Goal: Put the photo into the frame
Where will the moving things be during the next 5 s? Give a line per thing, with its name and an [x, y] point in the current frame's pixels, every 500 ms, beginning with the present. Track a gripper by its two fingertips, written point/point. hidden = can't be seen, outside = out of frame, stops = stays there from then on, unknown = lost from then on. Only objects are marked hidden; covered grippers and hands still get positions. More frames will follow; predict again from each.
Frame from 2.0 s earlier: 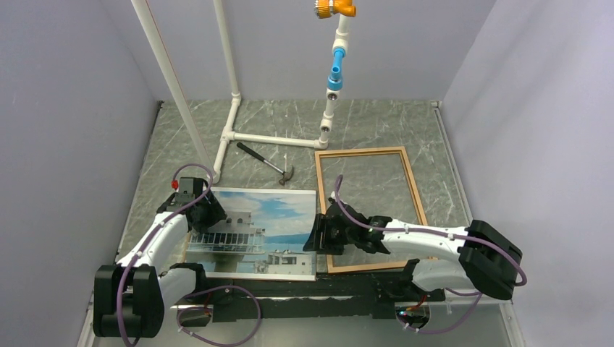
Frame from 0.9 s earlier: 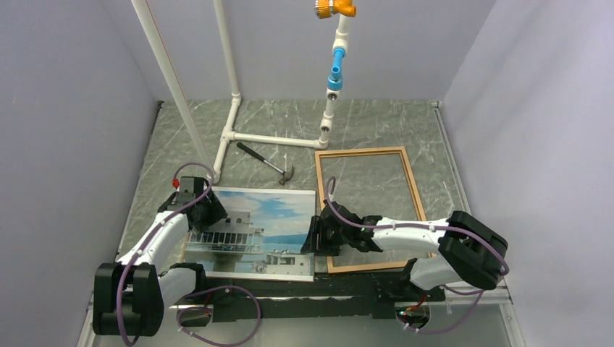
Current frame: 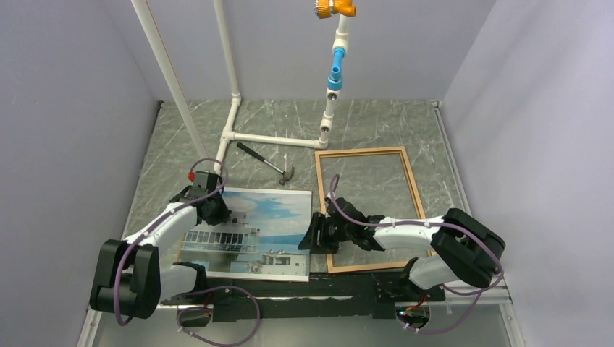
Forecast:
robot's left gripper: [227, 219]/[229, 218] [249, 217]/[249, 217] [275, 216]/[275, 216] [279, 215]/[279, 215] [281, 215]/[282, 215] [277, 215]/[295, 212] [273, 217]/[291, 215] [256, 216]/[272, 214] [251, 223]/[265, 222] stops
robot's right gripper: [299, 246]/[310, 250] [302, 216]/[313, 220] [303, 192]/[315, 195] [303, 194]/[314, 196] [311, 196]/[311, 196] [309, 191]/[309, 191] [331, 191]/[332, 191] [308, 194]/[319, 196] [300, 198]/[312, 200] stops

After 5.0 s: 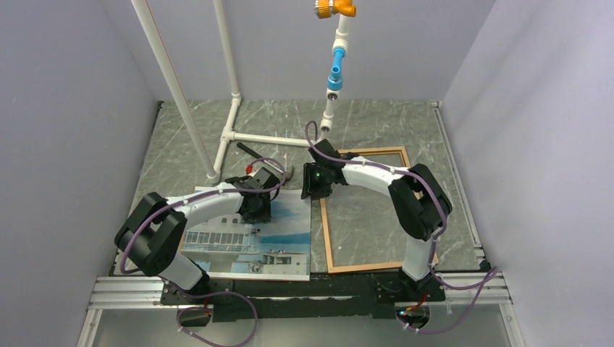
robot's right gripper: [302, 198]/[310, 198] [296, 196]/[305, 197] [299, 199]/[307, 199] [303, 197]/[306, 197] [297, 198]/[302, 197] [298, 199]/[307, 198] [297, 200]/[305, 199] [295, 195]/[305, 194] [297, 194]/[306, 193] [296, 194]/[306, 193] [293, 188]/[306, 186]

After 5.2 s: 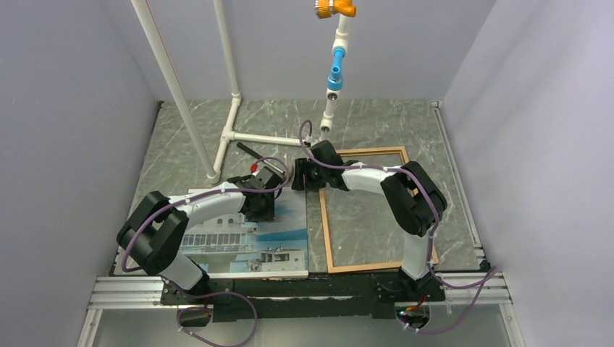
photo of white building and blue sky: [245, 232] [244, 232] [244, 232] [244, 231] [261, 219] [288, 201] [356, 169] [391, 184] [355, 207] [341, 210] [343, 209]
robot's left gripper: [258, 221]/[270, 220] [258, 221]/[270, 220] [258, 221]/[270, 220] [258, 220]/[270, 220] [258, 220]/[270, 219] [258, 211]/[279, 210] [264, 189]/[288, 189] [264, 193]/[288, 192] [268, 195]/[290, 189] [266, 203]/[287, 194] [277, 222]/[295, 214]
robot's right gripper: [292, 188]/[304, 186] [289, 194]/[301, 191] [289, 202]/[299, 200] [289, 204]/[295, 204] [288, 207]/[296, 210] [299, 203]/[300, 203] [411, 150]/[412, 150] [371, 186]/[371, 186] [330, 217]/[330, 217] [309, 244]/[326, 233] [306, 232]/[329, 222]

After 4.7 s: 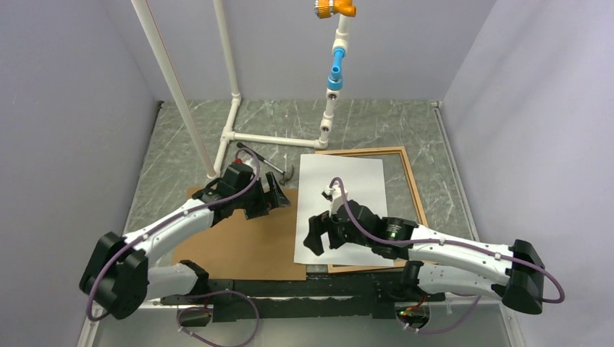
photo of white building and blue sky: [343, 209] [343, 209] [345, 209] [350, 208] [357, 207] [366, 207] [371, 207] stops
robot's left gripper: [269, 212]/[290, 203] [284, 222]/[300, 215] [302, 218]/[312, 214] [311, 214]/[311, 213] [315, 213]/[315, 213] [332, 210]/[332, 210] [339, 213]/[339, 213] [331, 215]/[348, 211] [311, 203]/[337, 203] [290, 206]/[317, 206] [269, 242]/[295, 237]
robot's right gripper: [304, 241]/[326, 228] [311, 222]/[333, 217] [319, 218]/[338, 215] [320, 217]/[339, 215] [324, 216]/[344, 214] [328, 213]/[348, 212] [330, 211]/[351, 210] [331, 211]/[352, 211] [331, 211]/[352, 211] [325, 215]/[347, 215] [309, 212]/[331, 210]

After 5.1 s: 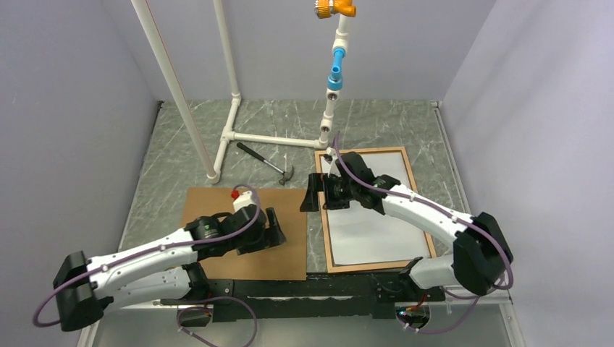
brown backing board: [243, 233] [243, 233] [243, 233] [243, 233] [243, 233] [238, 232] [246, 232] [266, 234] [285, 237] [287, 233] [289, 225]
robot's left gripper: [259, 245]/[284, 238] [228, 245]/[253, 232] [221, 251]/[246, 237] [192, 236]/[215, 216] [165, 243]/[182, 218] [169, 236]/[186, 213] [180, 220]/[199, 200] [205, 225]/[225, 209] [220, 237]/[241, 221] [225, 233]/[246, 218] [225, 230]/[245, 215]
robot's right gripper: [301, 208]/[323, 207] [289, 207]/[310, 208] [290, 204]/[313, 205] [292, 220]/[316, 222] [289, 220]/[312, 224] [279, 222]/[302, 227] [282, 223]/[304, 228] [306, 219]/[330, 225] [335, 216]/[360, 222] [335, 221]/[353, 228] [332, 209]/[341, 213]

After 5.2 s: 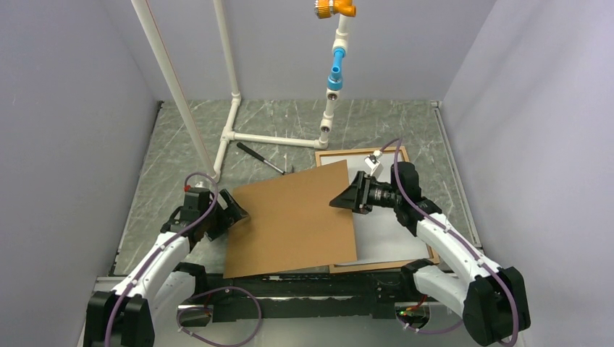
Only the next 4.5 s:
brown backing board: [291, 221] [297, 210] [322, 176] [337, 162] [352, 153] [353, 162] [340, 166] [322, 168] [308, 174] [307, 180]
robot's left gripper: [228, 230]/[247, 215] [229, 237]/[248, 222] [223, 217]/[243, 204] [226, 222]/[246, 208] [228, 223]/[248, 210] [233, 227]/[252, 214] [246, 219]/[260, 206] [254, 215]/[262, 200] stops
robot's right gripper: [330, 203]/[335, 206] [335, 200]/[335, 200] [357, 157]/[358, 157] [361, 156]/[361, 155] [368, 146]/[368, 146] [370, 157]/[371, 157] [356, 171]/[356, 170] [339, 192]/[340, 190] [321, 195]/[323, 193] [315, 227]/[325, 209]

